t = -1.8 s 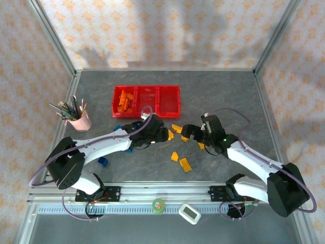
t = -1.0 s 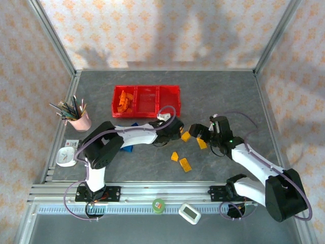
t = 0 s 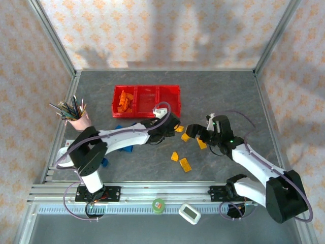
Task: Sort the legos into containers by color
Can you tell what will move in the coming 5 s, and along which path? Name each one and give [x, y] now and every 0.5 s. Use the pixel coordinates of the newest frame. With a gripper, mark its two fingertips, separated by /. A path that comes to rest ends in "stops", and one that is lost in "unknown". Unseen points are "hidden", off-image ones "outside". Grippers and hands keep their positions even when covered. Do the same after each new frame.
robot's left gripper: [164, 128]/[169, 127] [145, 106]/[150, 105] [140, 95]/[145, 94] [140, 93]/[149, 92] [151, 100]/[163, 100] [164, 123]/[179, 123] [167, 124]/[184, 124] [165, 125]/[181, 124] [160, 130]/[171, 129] [166, 130]/[170, 130] [164, 125]/[168, 125]
robot's right gripper: [187, 130]/[200, 135] [175, 122]/[188, 124] [173, 119]/[186, 122] [175, 118]/[189, 121] [184, 114]/[199, 119] [192, 118]/[205, 124] [196, 121]/[209, 127] [195, 121]/[208, 128] [194, 121]/[207, 128] [194, 121]/[207, 128] [192, 122]/[205, 127]

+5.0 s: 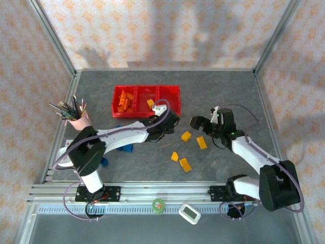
robot's left gripper: [164, 124]/[168, 124] [146, 105]/[149, 104] [142, 96]/[147, 95] [139, 96]/[149, 94] [162, 123]/[174, 126] [177, 131]/[189, 136] [182, 133]/[190, 137] [183, 134]/[188, 136] [166, 122]/[171, 123] [139, 102]/[144, 101] [140, 96]/[148, 95]
robot's right gripper: [192, 122]/[204, 127] [175, 124]/[188, 127] [174, 121]/[188, 125] [177, 117]/[191, 121] [192, 125]/[205, 131] [198, 130]/[212, 137] [200, 129]/[214, 137] [198, 131]/[212, 137] [184, 125]/[198, 128] [168, 119]/[182, 122] [167, 114]/[182, 117]

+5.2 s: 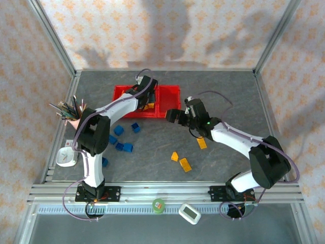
small sloped yellow lego brick: [175, 157] [175, 157] [175, 157] [175, 157] hidden hidden hidden hidden hidden hidden [142, 97]
robot's left gripper: [140, 96]/[150, 95] [153, 110]/[165, 110] [164, 136]/[177, 137] [168, 150]/[181, 152] [168, 154]/[178, 156] [169, 155]/[174, 156] [153, 129]/[158, 129] [143, 95]/[148, 95] [144, 95]/[154, 95] [150, 104]/[162, 104] [165, 134]/[180, 135]
robot's right gripper: [168, 115]/[183, 118] [178, 118]/[193, 122] [186, 131]/[202, 136] [191, 138]/[206, 144] [191, 139]/[207, 144] [191, 139]/[206, 144] [179, 129]/[193, 133] [173, 121]/[186, 125] [175, 119]/[188, 124] [183, 118]/[198, 123] [191, 131]/[205, 137]

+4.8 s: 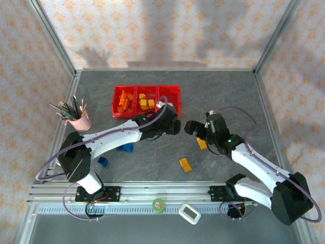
long yellow lego brick: [185, 165] [185, 165] [185, 165] [182, 166] [176, 167] hidden hidden hidden hidden hidden hidden
robot's left gripper: [162, 123]/[176, 124] [170, 146]/[186, 147] [175, 157]/[193, 160] [170, 159]/[185, 162] [169, 162]/[179, 164] [169, 164]/[175, 165] [160, 134]/[166, 134] [150, 100]/[155, 99] [158, 94]/[163, 94] [145, 92]/[150, 92] [146, 95]/[159, 93]
robot's right gripper: [187, 126]/[202, 131] [195, 135]/[209, 142] [201, 134]/[215, 143] [200, 134]/[214, 142] [199, 135]/[212, 143] [197, 137]/[210, 145] [188, 134]/[201, 140] [178, 119]/[191, 124] [179, 115]/[193, 120] [179, 116]/[193, 121] [187, 112]/[201, 118]

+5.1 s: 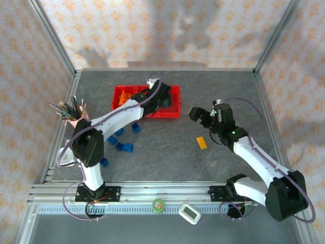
robot's left gripper: [152, 99]/[166, 98] [179, 132]/[193, 131] [192, 139]/[205, 139] [193, 139]/[204, 140] [184, 143]/[193, 144] [177, 148]/[187, 149] [173, 150]/[187, 150] [175, 153]/[186, 153] [175, 153]/[182, 153] [173, 145]/[179, 145] [147, 111]/[153, 110]
robot's right gripper: [192, 112]/[205, 119] [208, 124]/[222, 133] [221, 122]/[233, 134] [222, 123]/[233, 136] [221, 123]/[232, 135] [220, 124]/[231, 136] [219, 124]/[231, 136] [219, 125]/[230, 137] [218, 125]/[229, 137] [214, 126]/[225, 136] [196, 127]/[209, 135]

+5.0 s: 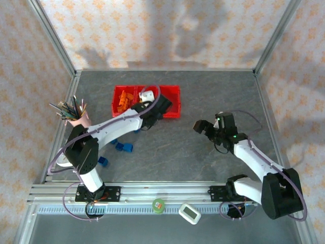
blue lego brick: [136, 128] [136, 128] [136, 128] [136, 128] [136, 128] hidden hidden hidden hidden hidden [166, 101]
robot's left gripper: [147, 112]/[153, 111] [143, 95]/[151, 94] [138, 92]/[151, 90] [121, 112]/[139, 108] [107, 123]/[125, 116] [104, 127]/[122, 118] [103, 128]/[120, 118] [105, 126]/[122, 117] [116, 118]/[133, 111] [116, 116]/[133, 109] [104, 122]/[121, 113]
robot's right gripper: [196, 127]/[209, 134] [179, 127]/[194, 132] [165, 124]/[181, 125] [144, 133]/[160, 128] [133, 138]/[146, 131] [132, 130]/[143, 125] [132, 126]/[137, 123] [139, 118]/[144, 116] [163, 99]/[168, 99] [163, 98]/[172, 98] [140, 122]/[151, 117]

